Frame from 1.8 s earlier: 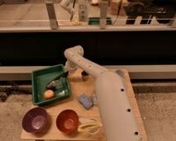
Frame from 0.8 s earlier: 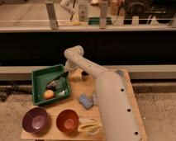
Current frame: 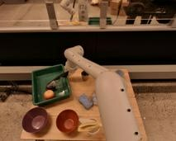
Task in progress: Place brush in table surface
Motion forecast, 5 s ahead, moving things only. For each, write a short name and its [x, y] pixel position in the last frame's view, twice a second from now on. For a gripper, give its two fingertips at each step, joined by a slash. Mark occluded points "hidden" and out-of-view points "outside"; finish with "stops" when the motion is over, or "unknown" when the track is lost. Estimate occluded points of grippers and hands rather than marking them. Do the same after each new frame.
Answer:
black-handled dish brush: [57, 80] [57, 80] [58, 81] [58, 81] [58, 81] [58, 81] [59, 80] [60, 80] [60, 79] [61, 78] [62, 78]
robot's right gripper: [70, 75]/[69, 74] [69, 75]/[69, 74] [69, 75]/[69, 74] [70, 73]/[69, 72] [70, 75]/[69, 74] [69, 72]/[68, 72] [68, 68]/[68, 67] [68, 68]/[68, 67] [70, 68]/[69, 68] [70, 68]/[70, 68] [73, 68]/[72, 68]

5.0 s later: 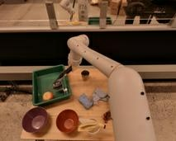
black-handled dish brush: [62, 78] [64, 78] [66, 79] [68, 79] [70, 80] [73, 81] [74, 81] [72, 76] [73, 70] [78, 67] [84, 66]
green plastic tray: [52, 85] [52, 85] [53, 85] [53, 85] [54, 85] stops
round orange fruit: [48, 96] [49, 96] [50, 96] [50, 96] [51, 96] [52, 95] stops
robot's right gripper: [73, 68]/[72, 68] [75, 69]/[74, 68] [77, 70]/[76, 69] [80, 71]/[79, 70] [82, 72]/[81, 71] [83, 73]/[83, 72] [85, 74]/[84, 73] [83, 69]/[82, 68] [84, 63]/[83, 62] [89, 60]/[89, 59] [96, 60]/[95, 59]

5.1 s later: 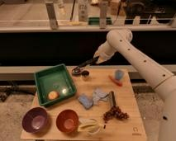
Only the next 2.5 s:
black-handled dish brush: [85, 66] [88, 70] [89, 77] [91, 81] [92, 83] [93, 84]
robot's right gripper: [97, 60]/[97, 59] [101, 65]/[100, 64] [101, 73]/[100, 72] [103, 77]/[103, 76] [105, 80]/[104, 79] [106, 84]/[104, 77]

